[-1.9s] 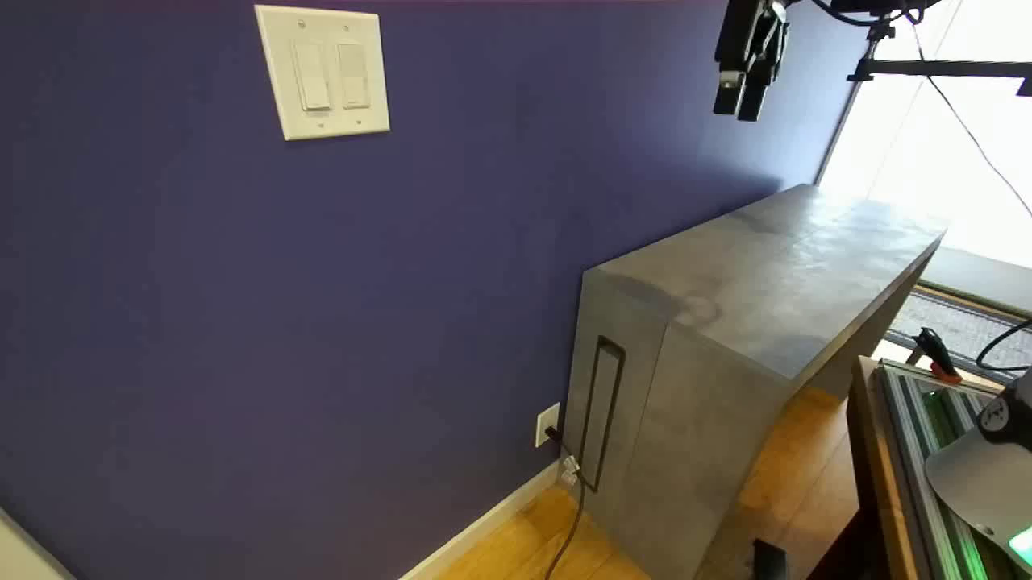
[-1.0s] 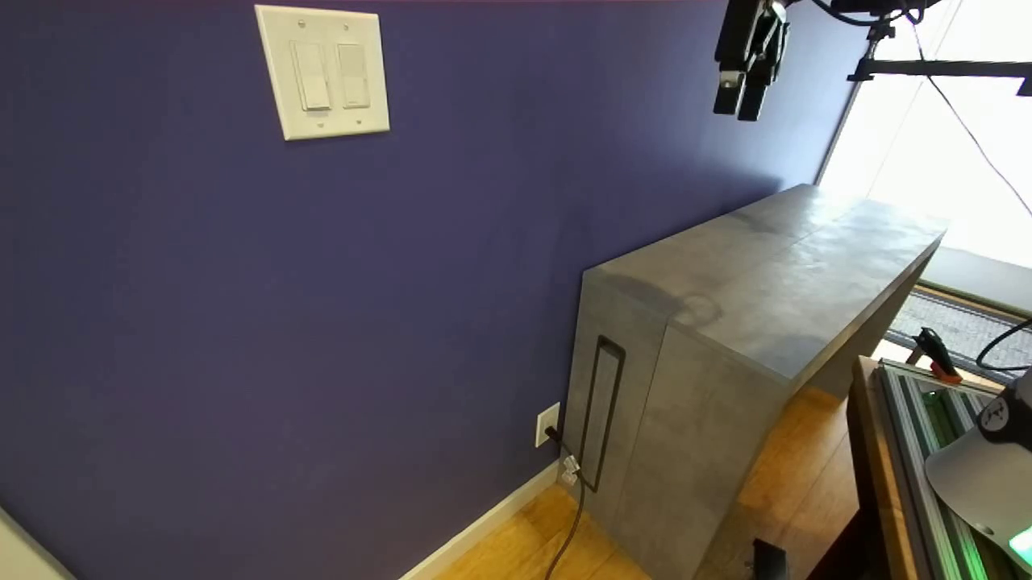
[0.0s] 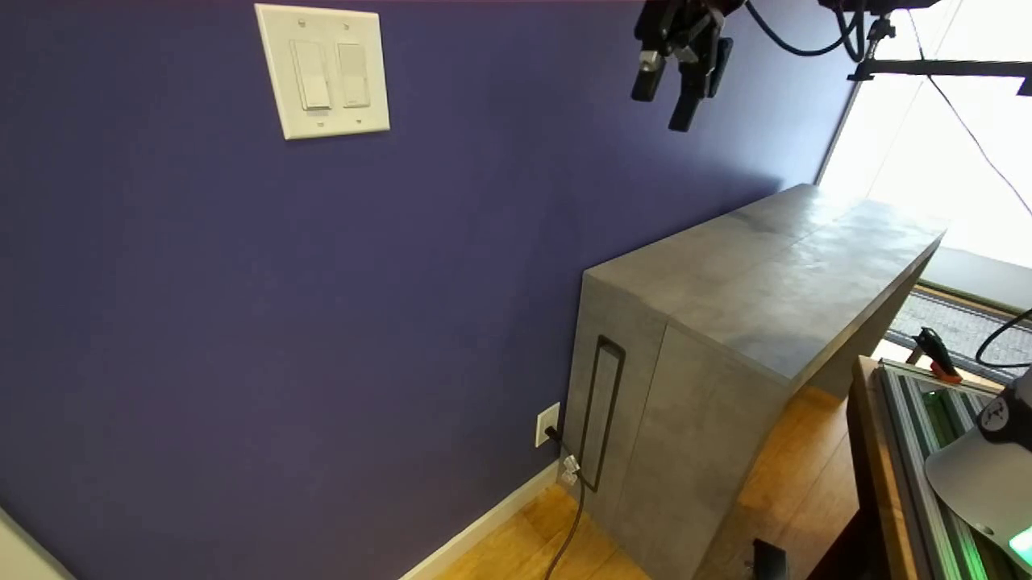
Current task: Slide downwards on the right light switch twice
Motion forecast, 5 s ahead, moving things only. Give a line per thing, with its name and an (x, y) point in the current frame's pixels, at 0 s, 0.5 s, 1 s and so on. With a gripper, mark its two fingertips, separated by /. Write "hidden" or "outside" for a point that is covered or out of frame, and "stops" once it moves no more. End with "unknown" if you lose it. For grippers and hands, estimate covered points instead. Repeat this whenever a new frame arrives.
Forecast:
gripper: (677, 130)/(642, 104) (564, 137)/(512, 79) (498, 148)/(446, 73) (475, 144)/(432, 72) (449, 137)/(409, 62) (447, 137)/(406, 63) (419, 135)/(380, 60) (405, 143)/(368, 69) (392, 148)/(356, 74) stops

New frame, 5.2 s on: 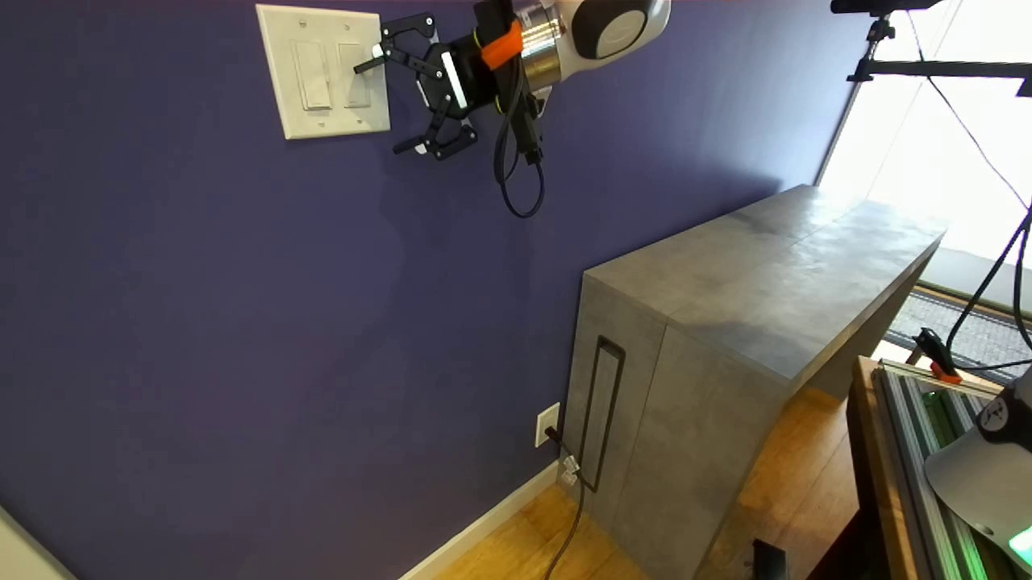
gripper: (393, 149)/(356, 77) (393, 150)/(356, 77) (396, 157)/(359, 86) (397, 162)/(360, 91) (402, 162)/(363, 93) (412, 161)/(371, 93) (409, 146)/(369, 73) (410, 144)/(371, 71) (408, 143)/(369, 69) (404, 142)/(367, 67) (399, 143)/(362, 68)

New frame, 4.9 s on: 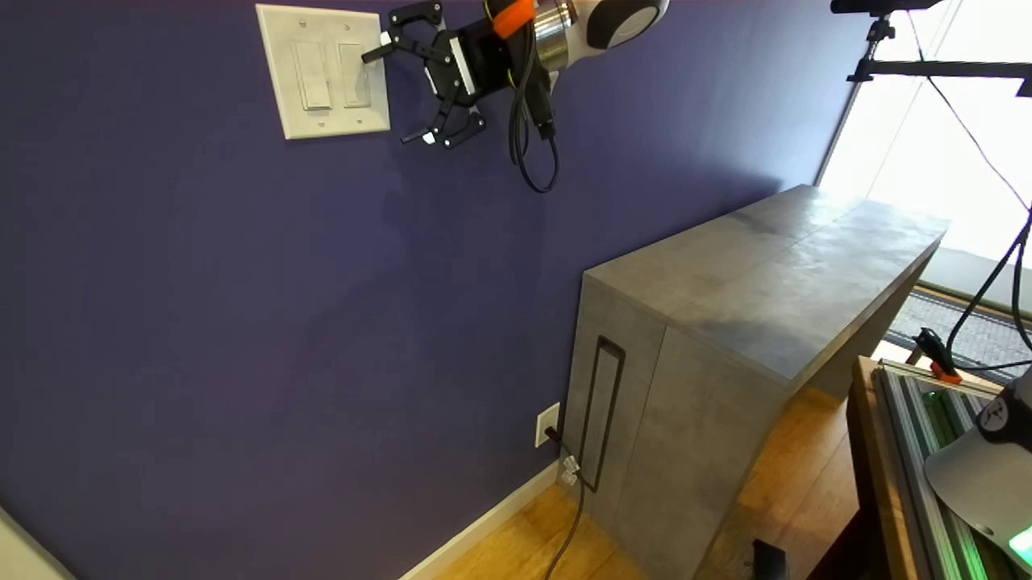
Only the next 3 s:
gripper: (400, 140)/(363, 66) (399, 148)/(363, 75) (400, 159)/(364, 88) (397, 146)/(360, 71) (438, 148)/(388, 78) (515, 134)/(456, 81) (611, 24)/outside

